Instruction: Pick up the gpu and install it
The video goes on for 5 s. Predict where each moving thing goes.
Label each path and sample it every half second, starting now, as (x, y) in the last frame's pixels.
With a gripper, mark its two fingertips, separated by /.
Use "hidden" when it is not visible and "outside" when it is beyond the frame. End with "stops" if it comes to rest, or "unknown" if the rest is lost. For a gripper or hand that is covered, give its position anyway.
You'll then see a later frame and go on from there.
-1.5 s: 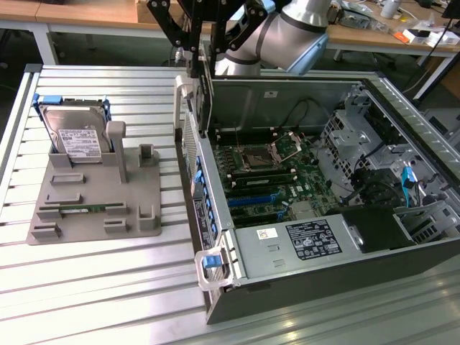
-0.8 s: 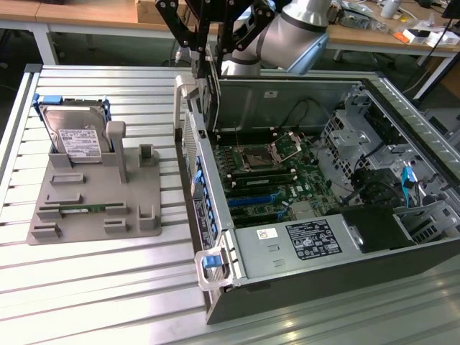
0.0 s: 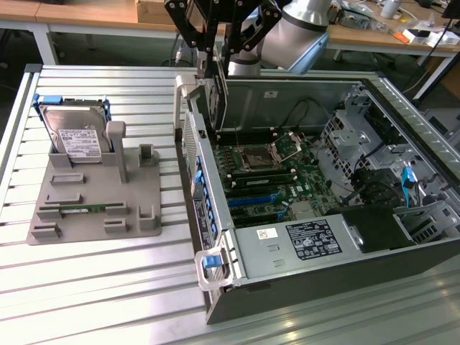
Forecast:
graphics card: (216, 91) (224, 90) (231, 90) (237, 90) (243, 90) (248, 90) (252, 91) (257, 92) (264, 93) (272, 94) (276, 95)
gripper: (220, 75)/(208, 74) (225, 75)/(214, 74) (234, 75)/(223, 75) (241, 76)/(230, 75) (248, 76)/(237, 76) (253, 77)/(241, 76) (255, 77)/(244, 77) (261, 79)/(250, 79) (267, 81)/(256, 80) (274, 83)/(264, 82) (280, 84)/(270, 84)

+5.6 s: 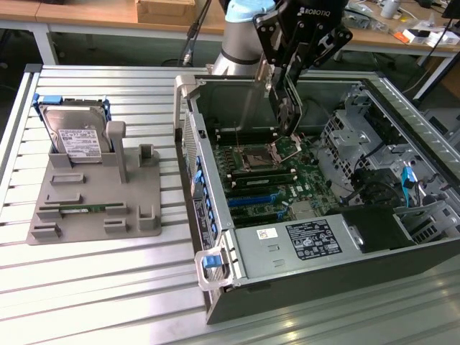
graphics card: (284, 97) (290, 99) (296, 101) (302, 102) (308, 104) (311, 107) (315, 109) stops
gripper: (287, 86)/(277, 86) (294, 88)/(284, 88) (300, 89)/(290, 89) (307, 92)/(298, 91) (313, 96)/(304, 96) (320, 101)/(310, 100) (323, 102)/(314, 102) stops

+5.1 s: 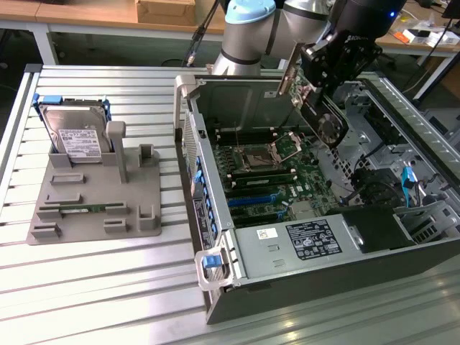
graphics card: (316, 109) (315, 108) (314, 108) (313, 107) (312, 106) (312, 106) (311, 105) stops

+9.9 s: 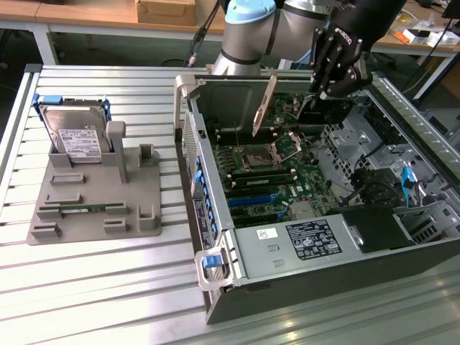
graphics card: (305, 109) (305, 109) (305, 109) (305, 112) (304, 114) (302, 116) (301, 118) (300, 120) (299, 122) stops
gripper: (311, 100)/(315, 107) (311, 100)/(315, 107) (311, 100)/(315, 107) (310, 103)/(314, 109) (308, 105)/(313, 112) (308, 107)/(312, 114) (306, 110)/(311, 117) (305, 112)/(310, 119) (305, 113)/(309, 120) (304, 115)/(308, 122) (303, 117)/(308, 123)

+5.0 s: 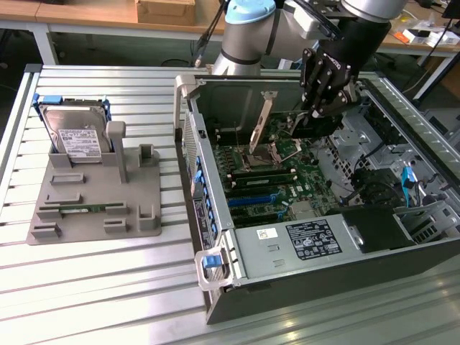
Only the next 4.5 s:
graphics card: (298, 125) (297, 127) (295, 130) (294, 134) (293, 135) (293, 136) (292, 137) (291, 139) stops
gripper: (303, 117)/(308, 123) (302, 119)/(306, 126) (301, 121)/(306, 127) (299, 126)/(303, 133) (299, 127)/(303, 133) (298, 128)/(302, 134) (298, 129)/(302, 136) (297, 131)/(301, 138) (296, 133)/(300, 140) (295, 135)/(299, 141)

